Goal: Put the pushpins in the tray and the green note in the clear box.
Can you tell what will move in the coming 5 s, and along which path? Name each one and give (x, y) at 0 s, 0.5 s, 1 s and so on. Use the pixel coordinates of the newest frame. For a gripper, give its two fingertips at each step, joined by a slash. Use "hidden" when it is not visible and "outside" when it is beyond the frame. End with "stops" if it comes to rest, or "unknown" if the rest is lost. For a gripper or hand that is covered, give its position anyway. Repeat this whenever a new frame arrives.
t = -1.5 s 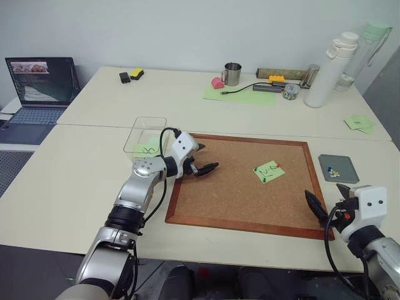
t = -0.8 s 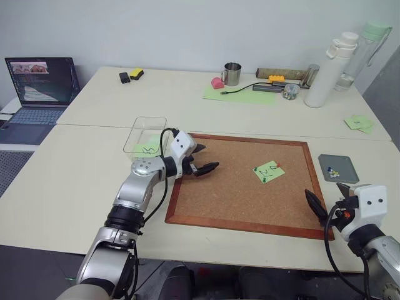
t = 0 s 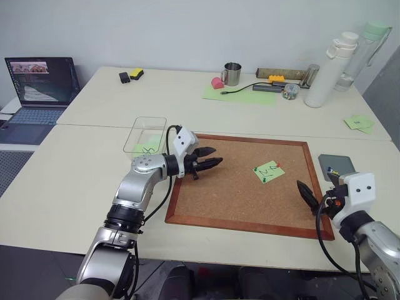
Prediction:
red pushpin: (278, 166) (278, 165) (278, 165) (277, 165) hidden hidden hidden hidden hidden hidden (332, 169)
left gripper: (216, 150)/(223, 159) (226, 163)/(231, 169) (237, 176)/(238, 179) (240, 181)/(241, 183) stops
right gripper: (297, 180)/(327, 172) (287, 174)/(313, 169) (277, 169)/(298, 166) (271, 166)/(288, 165) (273, 165)/(284, 164) (275, 164)/(281, 163) (276, 160)/(280, 159) (277, 156)/(280, 155) (292, 152)/(296, 151) (335, 161)/(338, 160) (333, 159)/(339, 158)

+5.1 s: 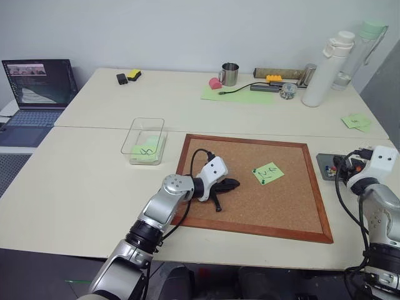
green pushpin: (263, 181) hidden hidden hidden hidden hidden hidden hidden hidden (338, 170) (338, 170)
right gripper: (334, 157)/(345, 157) (302, 167)/(311, 165) (271, 176)/(277, 173) (263, 174)/(266, 172) (283, 163)/(285, 161) (338, 161)/(341, 159) (324, 151)/(338, 150) (285, 158)/(295, 154) (260, 164)/(270, 160) (242, 169)/(251, 164) (246, 169)/(254, 163)

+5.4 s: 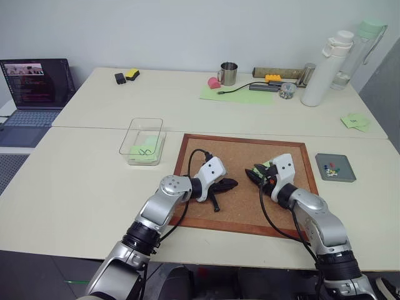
green paper note: (266, 172) (266, 172) (266, 172) (272, 168) (278, 165) (275, 167) (268, 169) (262, 170) (263, 170) (269, 166) (274, 163)
left gripper: (238, 182)/(238, 184) (238, 182)/(238, 184) (238, 182)/(238, 184) (236, 171)/(240, 173) (235, 159)/(242, 162) (240, 152)/(249, 155) (248, 159)/(254, 163) (256, 167)/(260, 170) (263, 170)/(264, 172) (269, 166)/(270, 168) (274, 163)/(276, 164)
right gripper: (245, 169)/(254, 164) (246, 168)/(252, 164) (249, 167)/(251, 165) (254, 168)/(256, 166) (259, 169)/(260, 167) (254, 179)/(255, 176) (247, 183)/(248, 180) (240, 187)/(242, 185) (256, 185)/(258, 183) (302, 176)/(305, 174) (349, 167)/(352, 165)

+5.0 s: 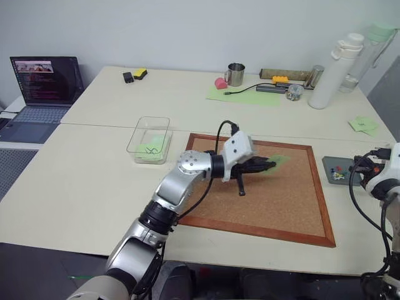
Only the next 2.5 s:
green paper note: (274, 163) (270, 165) (248, 150) (181, 113) (173, 122) (165, 131)
left gripper: (274, 163)/(276, 164) (270, 163)/(273, 165) (247, 147)/(249, 149) (181, 108)/(185, 110) (179, 114)/(185, 119) (176, 119)/(186, 128)
right gripper: (349, 167)/(352, 165) (345, 161)/(351, 161) (333, 145)/(351, 145) (285, 147)/(300, 134) (280, 155)/(295, 141) (276, 163)/(290, 148)

